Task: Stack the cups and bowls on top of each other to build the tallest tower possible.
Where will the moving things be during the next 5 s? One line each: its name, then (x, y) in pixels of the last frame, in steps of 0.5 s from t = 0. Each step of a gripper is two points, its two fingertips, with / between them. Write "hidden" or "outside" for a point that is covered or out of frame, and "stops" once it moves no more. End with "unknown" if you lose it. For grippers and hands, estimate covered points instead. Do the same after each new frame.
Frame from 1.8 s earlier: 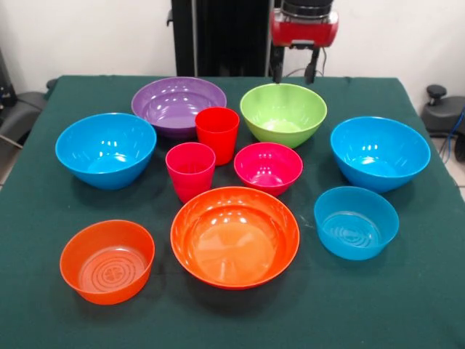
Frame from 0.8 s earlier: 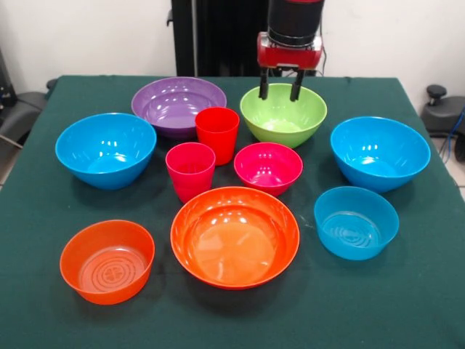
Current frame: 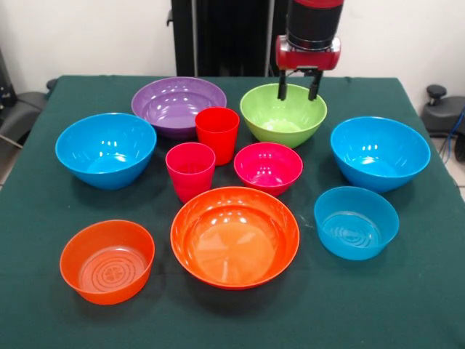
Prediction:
green bowl: (283, 115) (283, 115) (288, 113) (297, 111) (299, 111) (292, 113) (284, 113) stops
gripper: (310, 100)/(288, 100) (318, 99)/(296, 99) (324, 101)/(303, 102) (328, 107)/(307, 108) (321, 109)/(301, 109) (321, 108)/(300, 109) (326, 106)/(304, 106) (333, 94)/(309, 94) (335, 93)/(311, 93) (336, 96)/(312, 96) (336, 99)/(311, 99)

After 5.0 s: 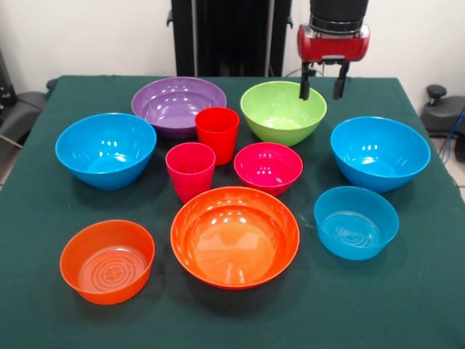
gripper: (336, 99)/(311, 99) (334, 104)/(310, 105) (333, 111)/(309, 111) (327, 136)/(301, 136) (334, 170)/(307, 168) (359, 178)/(332, 177) (360, 181)/(332, 179) (365, 181)/(337, 179) (361, 177)/(333, 175) (354, 172)/(327, 170) (343, 169)/(316, 166)

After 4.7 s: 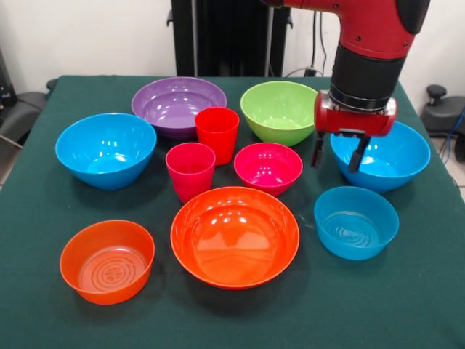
gripper: (350, 172)/(322, 168) (337, 165)/(311, 162) (322, 153)/(297, 150) (304, 143)/(280, 139) (297, 152)/(272, 148) (294, 162)/(270, 159) (293, 164)/(269, 161) (291, 165)/(268, 161) (289, 165)/(266, 162) (289, 167)/(265, 163) (299, 170)/(274, 168)

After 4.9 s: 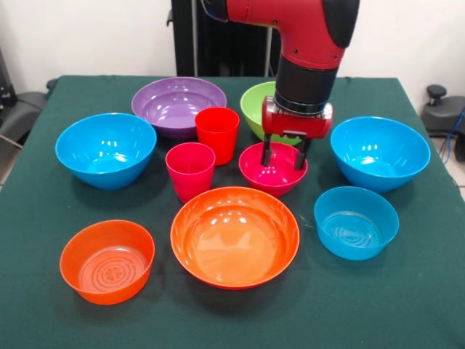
gripper: (296, 170)/(272, 167) (317, 166)/(291, 164) (349, 152)/(323, 151) (373, 149)/(347, 149) (372, 150)/(346, 149) (371, 149)/(346, 148) (367, 148)/(343, 148) (362, 148)/(338, 147) (360, 149)/(335, 148) (359, 152)/(334, 150) (360, 156)/(335, 155)

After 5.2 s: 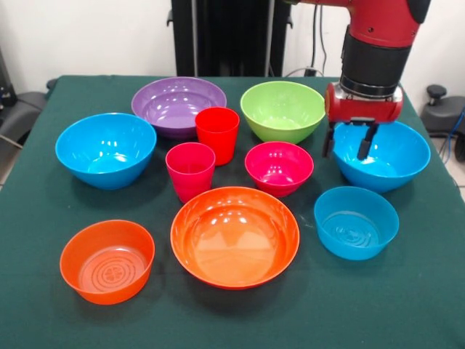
large glossy blue bowl: (379, 154) (381, 155) (379, 154) (374, 152) (370, 151) (363, 153) (367, 153) (371, 151) (381, 148) (401, 145) (415, 139)
gripper: (360, 159)/(334, 158) (346, 169)/(321, 167) (345, 172)/(320, 171) (347, 176)/(322, 174) (351, 180)/(325, 180) (360, 179)/(334, 180) (366, 179)/(340, 180) (368, 175)/(342, 176) (362, 172)/(345, 173) (360, 159)/(360, 159) (370, 144)/(370, 144)

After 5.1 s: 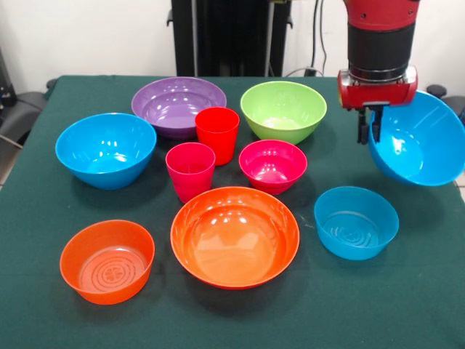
large glossy blue bowl: (417, 137) (422, 119) (426, 112) (376, 110) (285, 97) (232, 97) (208, 97) (220, 89) (242, 85) (249, 78) (274, 77)
gripper: (371, 143)/(371, 143) (376, 125)/(376, 125) (374, 119)/(374, 119) (318, 118)/(318, 118) (243, 105)/(243, 105) (190, 104)/(190, 104) (163, 105)/(163, 105) (176, 96)/(176, 96) (199, 94)/(199, 94) (205, 87)/(205, 87) (226, 88)/(226, 88)

